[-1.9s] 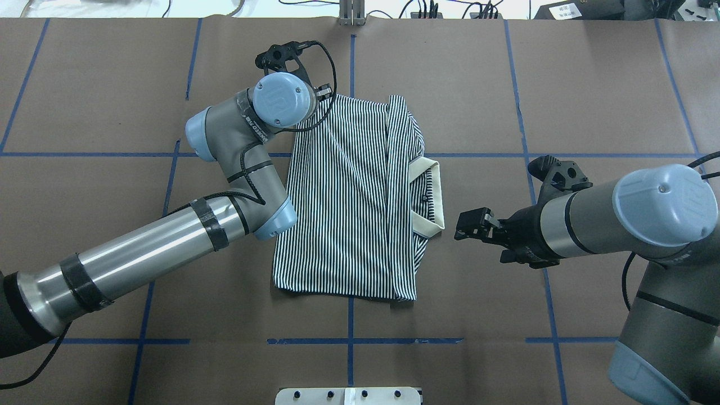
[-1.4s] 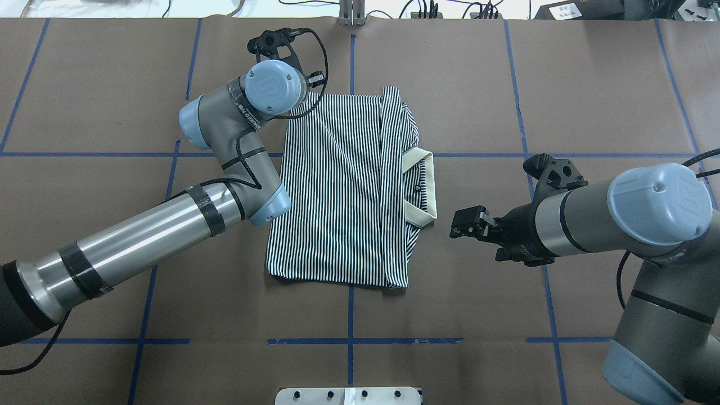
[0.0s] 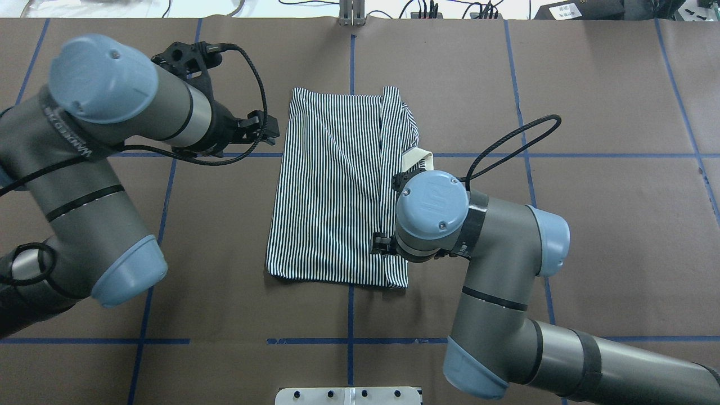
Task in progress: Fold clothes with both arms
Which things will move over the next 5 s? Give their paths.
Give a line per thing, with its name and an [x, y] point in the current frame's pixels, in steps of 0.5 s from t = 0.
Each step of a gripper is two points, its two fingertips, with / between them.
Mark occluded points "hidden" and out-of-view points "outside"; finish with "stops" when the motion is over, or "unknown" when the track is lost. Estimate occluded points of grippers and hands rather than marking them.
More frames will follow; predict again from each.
robot's left gripper: [224, 150]/[271, 139] [206, 162]/[255, 151] [205, 163]/[254, 152] [207, 164]/[256, 153] [211, 166]/[260, 154] [220, 171]/[269, 160] [222, 172]/[272, 162] stops
robot's right gripper: [388, 252]/[433, 254] [372, 258]/[415, 258] [379, 265]/[422, 263] [386, 269]/[428, 267] [397, 266]/[440, 262] [429, 262]/[472, 256] [417, 250]/[461, 242] [391, 240]/[433, 231] [391, 240]/[431, 231] [393, 241]/[433, 232] [399, 240]/[439, 231]

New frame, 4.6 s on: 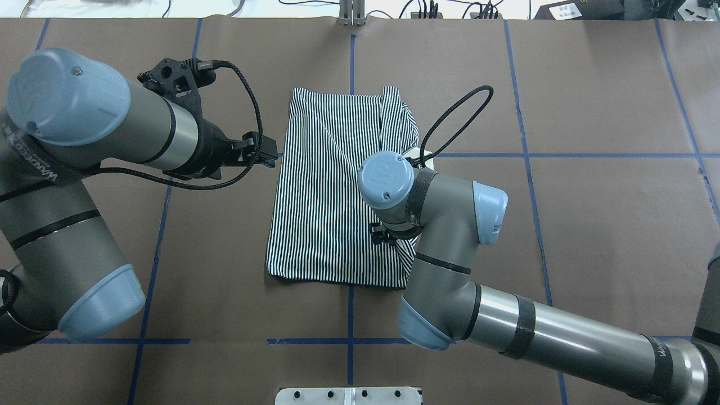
robot's right gripper: [394, 241]/[434, 232] [401, 239]/[441, 229] [442, 228]/[483, 218] [419, 203]/[460, 192] [387, 191]/[426, 181] [388, 197]/[427, 186] [406, 194]/[443, 183] [468, 176]/[507, 159] [436, 147]/[474, 132] [393, 125]/[430, 111] [382, 126]/[418, 112]

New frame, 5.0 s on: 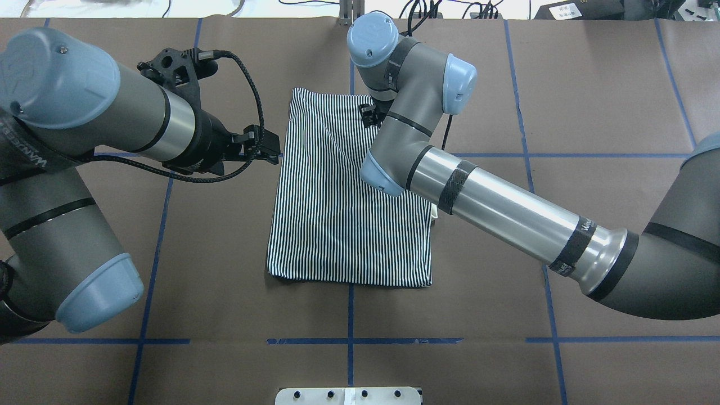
robot's left gripper: [225, 168]/[274, 158] [222, 164]/[271, 154] [223, 165]/[272, 155] [221, 163]/[271, 152] [228, 180]/[276, 168] [254, 244]/[297, 226] [257, 264]/[295, 244] [258, 271]/[293, 252] [261, 271]/[291, 254] [281, 269]/[284, 267] [283, 268]/[285, 267]
robot's right gripper: [382, 126]/[418, 113] [386, 132]/[421, 119] [399, 130]/[434, 114] [443, 94]/[478, 77] [424, 92]/[463, 82] [414, 135]/[458, 134] [403, 151]/[448, 154] [403, 152]/[448, 156] stops

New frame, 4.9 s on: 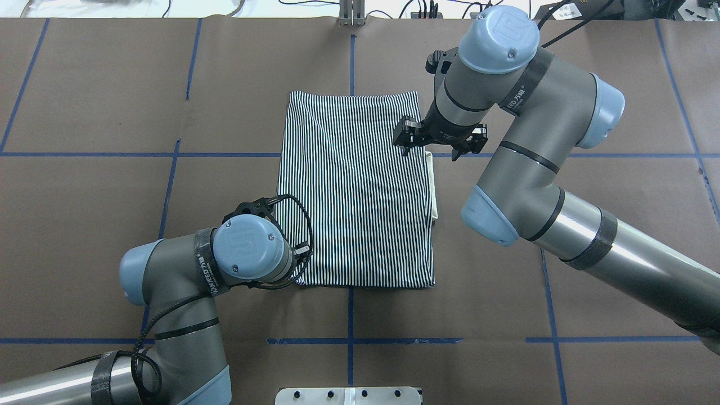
striped shirt with cream collar: [356, 192] [354, 195] [353, 196] [352, 197] [352, 197] [352, 197] [352, 197] [351, 198] [350, 198] [349, 201] [345, 221]
robot's left gripper: [284, 269]/[286, 268] [280, 269]/[282, 268] [278, 270]/[280, 270] [282, 271]/[284, 270] [284, 271]/[286, 270] [284, 271]/[286, 270] [285, 271]/[287, 270] [285, 271]/[287, 270] [286, 270]/[288, 270] [288, 270]/[290, 270] [298, 318]/[300, 317]
robot's right gripper: [405, 153]/[450, 158] [388, 185]/[433, 201] [370, 245]/[407, 274] [373, 257]/[404, 289] [377, 257]/[407, 288] [379, 258]/[408, 289] [385, 264]/[407, 287] [389, 270]/[402, 283] [387, 273]/[390, 276] [386, 274]/[388, 275] [389, 302]/[391, 304]

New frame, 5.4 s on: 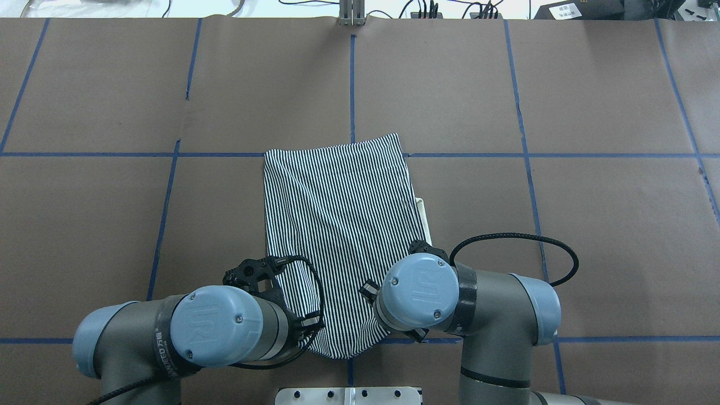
striped shirt with cream collar: [341, 240] [341, 231] [343, 222] [344, 204] [344, 186] stops
robot's left gripper: [298, 334]/[300, 333] [287, 304]/[289, 303] [284, 288]/[286, 287] [263, 185]/[266, 183] [211, 119]/[239, 105] [211, 115]/[248, 98] [214, 117]/[251, 99] [214, 117]/[251, 99] [218, 121]/[254, 102] [218, 123]/[255, 104] [198, 105]/[237, 90]
robot's right gripper: [386, 315]/[388, 317] [388, 279]/[391, 280] [376, 257]/[378, 259] [375, 179]/[377, 181] [383, 100]/[398, 109] [385, 82]/[420, 98] [362, 120]/[402, 125] [362, 153]/[400, 142] [376, 150]/[411, 135] [408, 106]/[442, 88] [457, 74]/[495, 58]

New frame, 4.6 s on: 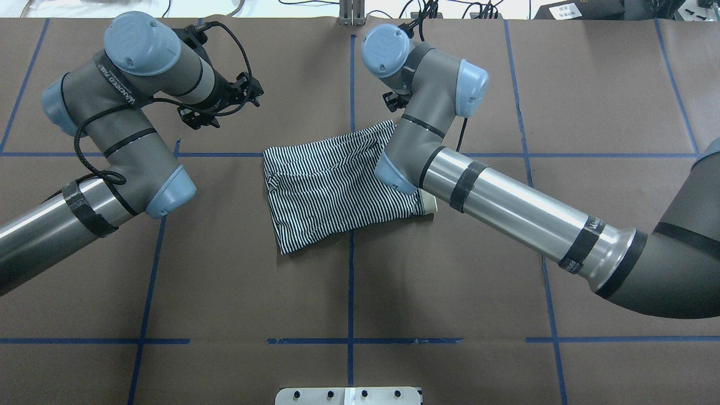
robot's left gripper: [218, 122]/[255, 103] [184, 99]/[225, 85] [53, 47]/[101, 52] outside outside outside outside outside outside stops
robot's right gripper: [413, 99]/[447, 80] [475, 70]/[514, 55] [629, 69]/[679, 51] outside outside outside outside outside outside outside outside

